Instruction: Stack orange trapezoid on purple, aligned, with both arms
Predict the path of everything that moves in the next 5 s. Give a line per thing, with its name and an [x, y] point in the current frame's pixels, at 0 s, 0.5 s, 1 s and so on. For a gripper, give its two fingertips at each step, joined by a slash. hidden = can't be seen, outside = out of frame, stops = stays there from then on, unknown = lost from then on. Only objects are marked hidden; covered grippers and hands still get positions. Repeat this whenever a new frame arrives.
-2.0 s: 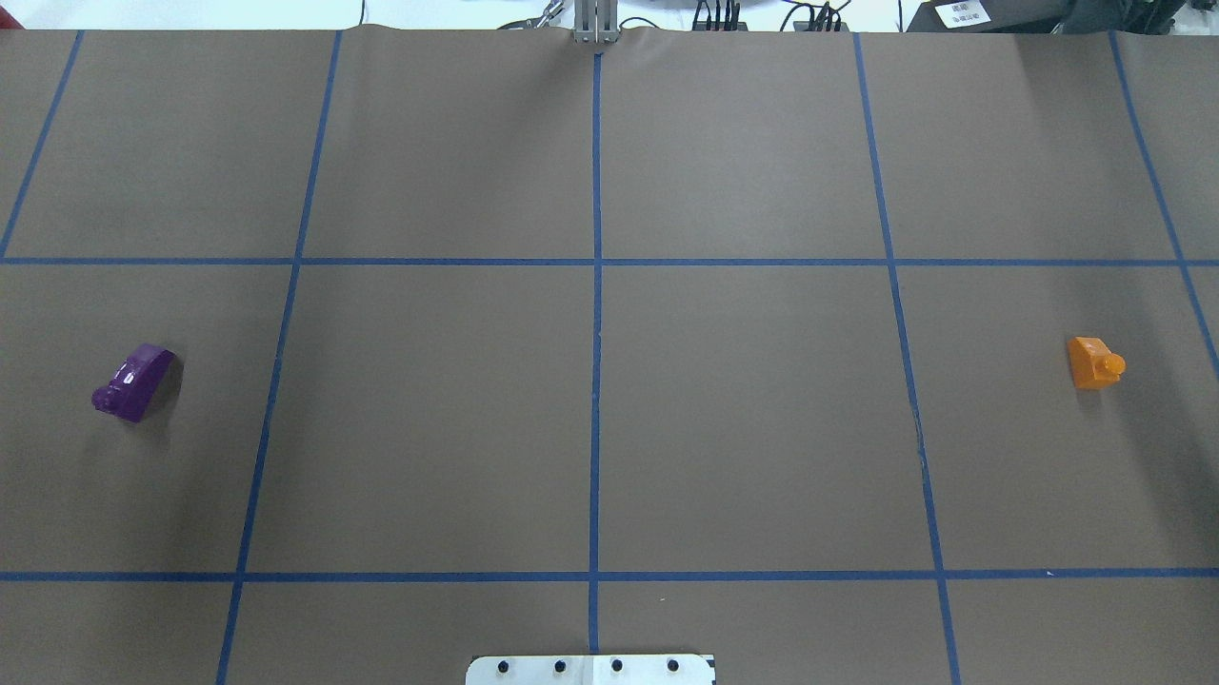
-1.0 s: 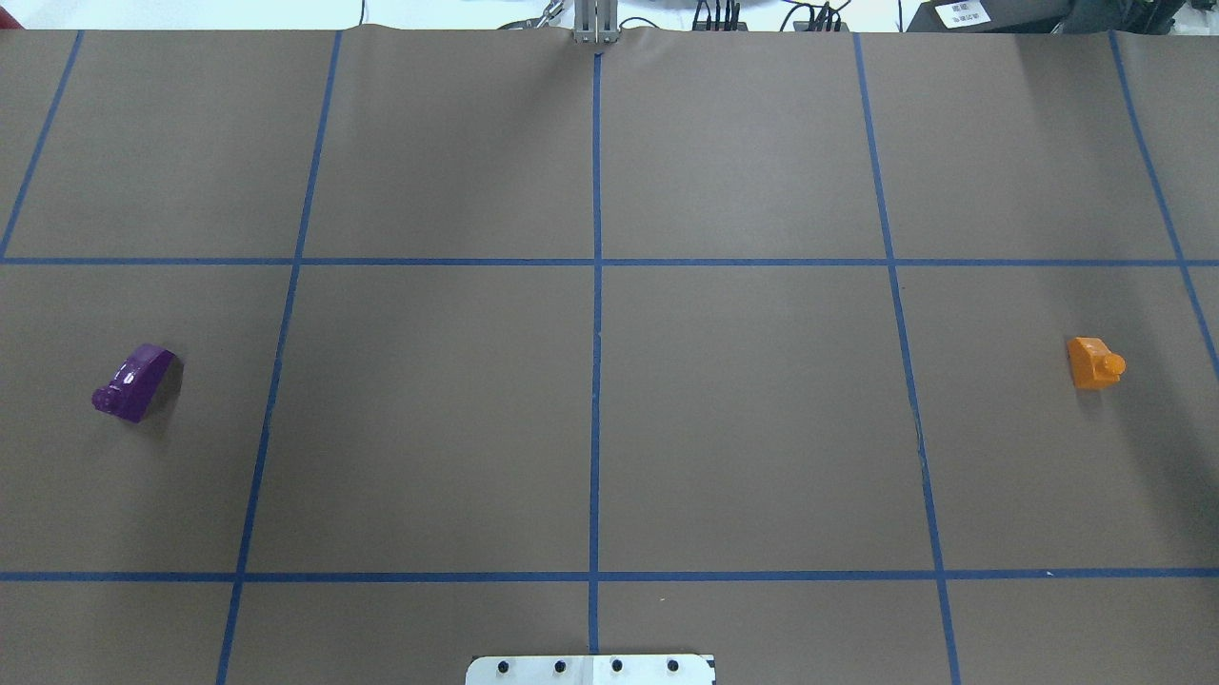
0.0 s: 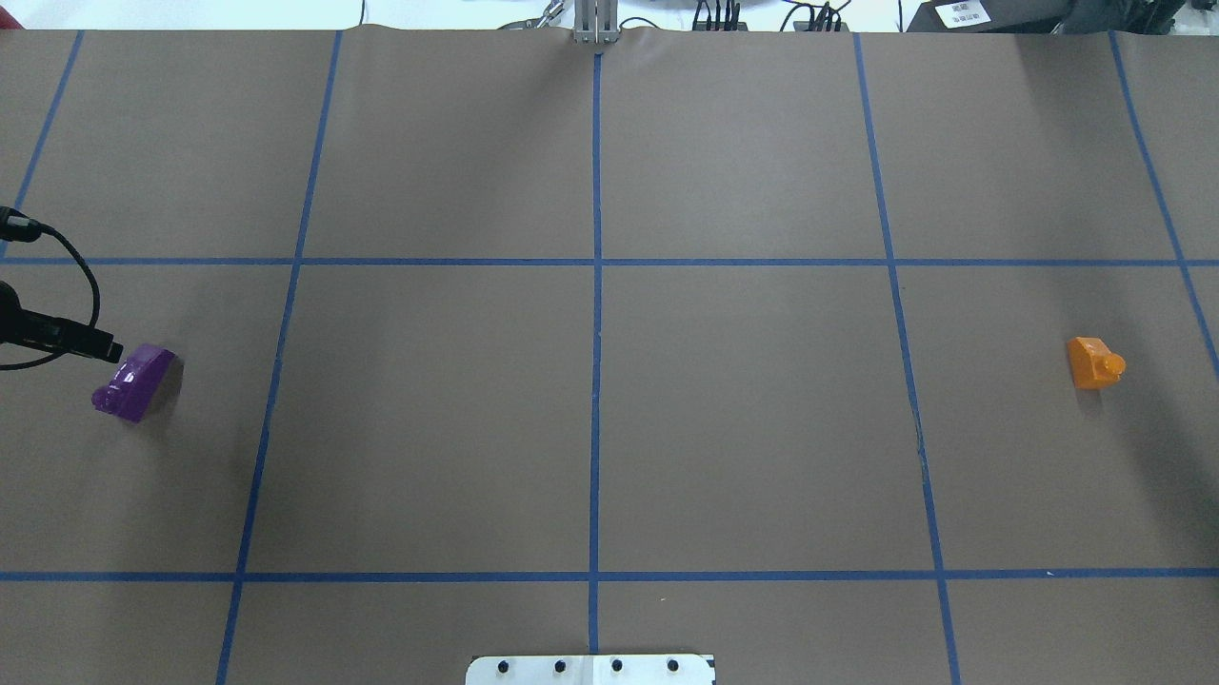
purple trapezoid block: [135, 382] [135, 382] [136, 383] [143, 380] [157, 369] [236, 326] [441, 290] [555, 284] [584, 296] [592, 304] [594, 304]
robot's left gripper: [39, 330]/[109, 344] [74, 357]/[142, 373] [87, 373]/[149, 390] [101, 382]/[142, 394] [129, 375]/[152, 384] [234, 319]/[255, 330] [414, 293]/[436, 308] [543, 285]/[563, 301] [562, 293]/[581, 309] [569, 300]/[588, 317] [548, 246]/[601, 289]

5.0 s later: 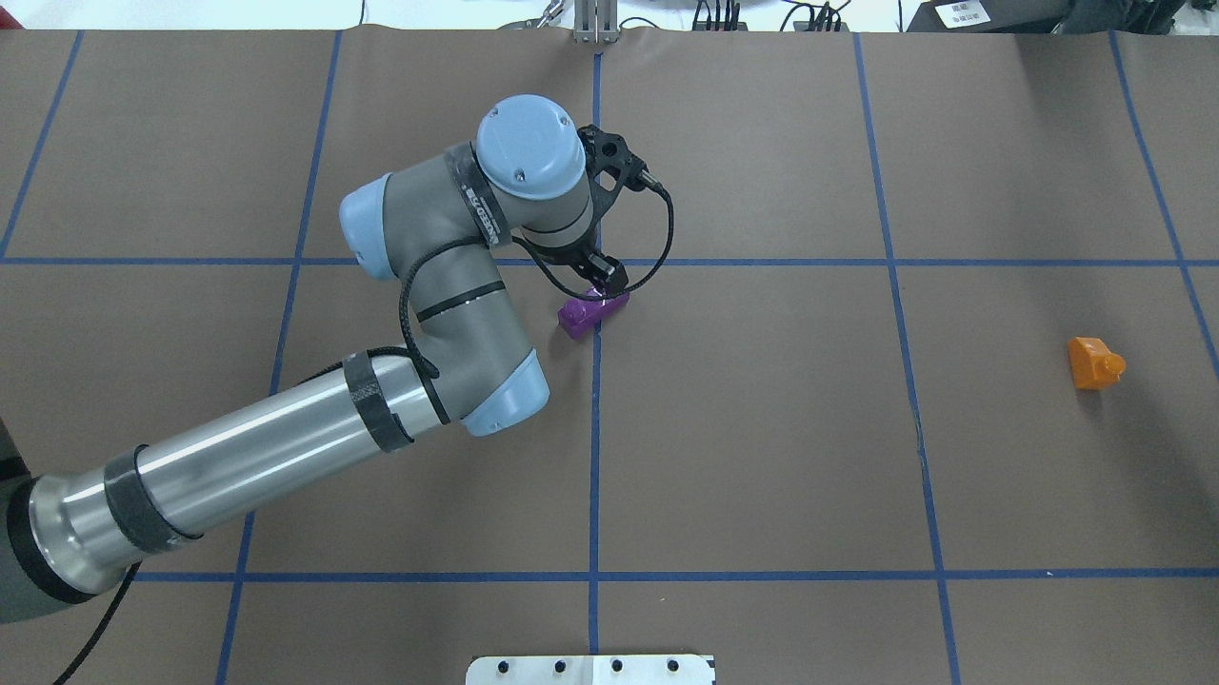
orange trapezoid block: [1095, 362] [1095, 362] [1095, 362] [1095, 362] [1096, 361] [1100, 358] [1099, 316] [919, 244] [708, 230] [650, 246] [601, 262]
robot's left gripper: [547, 241]/[599, 283] [505, 161]/[566, 199] [475, 148]/[539, 185] [465, 151]/[529, 188] [466, 154]/[529, 191] [467, 157]/[530, 194] [448, 161]/[511, 198] [313, 162]/[377, 201] [120, 153]/[183, 199] [33, 162]/[94, 208] [25, 171]/[85, 216]
robot's right gripper: outside [1151, 247]/outside [1098, 314]/[1167, 320] [1065, 349]/[1131, 355] [1058, 370]/[1119, 376] [1078, 378]/[1106, 381] [1075, 336]/[1100, 341] [899, 249]/[925, 259] [688, 240]/[713, 254] [583, 253]/[603, 271] [551, 266]/[567, 286]

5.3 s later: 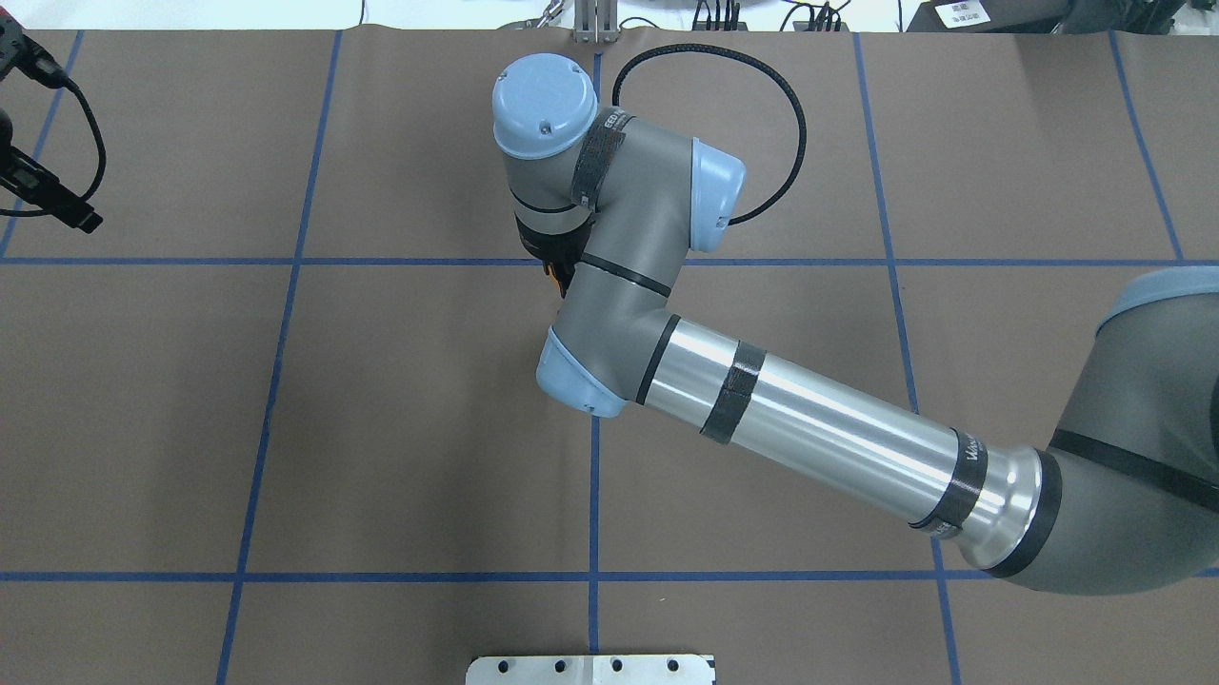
orange trapezoid block: [570, 272] [578, 280] [575, 285] [575, 295] stops
robot's right gripper: [554, 271]/[569, 291] [567, 283]/[582, 303] [562, 290]/[577, 310] [560, 300]/[575, 320] stops

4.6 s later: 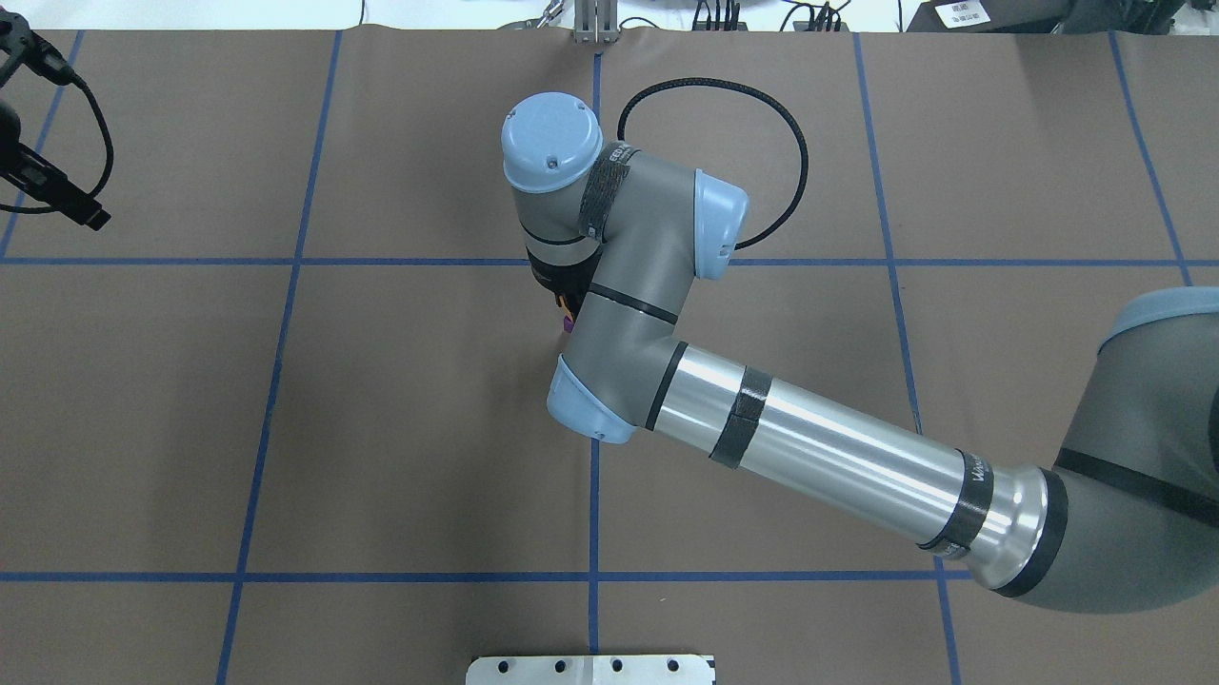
robot's left gripper: [35, 168]/[95, 213] [35, 168]/[96, 213] [35, 168]/[96, 213] [35, 168]/[96, 213] [35, 168]/[95, 213] [35, 168]/[95, 213] [35, 168]/[96, 213] [35, 167]/[96, 212] [31, 167]/[91, 213] outside/[10, 203] outside
robot's right gripper: [565, 302]/[580, 322] [568, 301]/[584, 320] [570, 302]/[586, 321] [573, 303]/[589, 322] [573, 304]/[589, 322] [573, 303]/[589, 322] [566, 293]/[596, 327] [551, 266]/[598, 317] [620, 235]/[684, 286] [838, 194]/[921, 225] [1138, 183]/outside

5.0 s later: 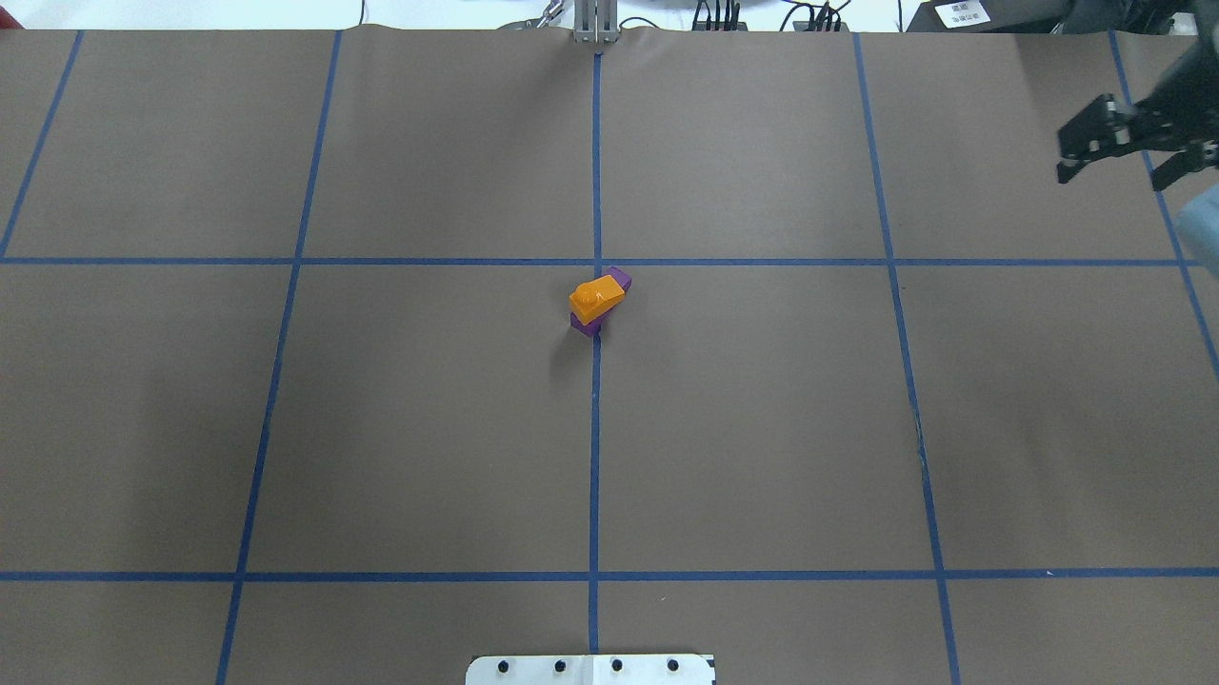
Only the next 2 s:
robot's right gripper: [1154, 185]/outside outside outside outside outside

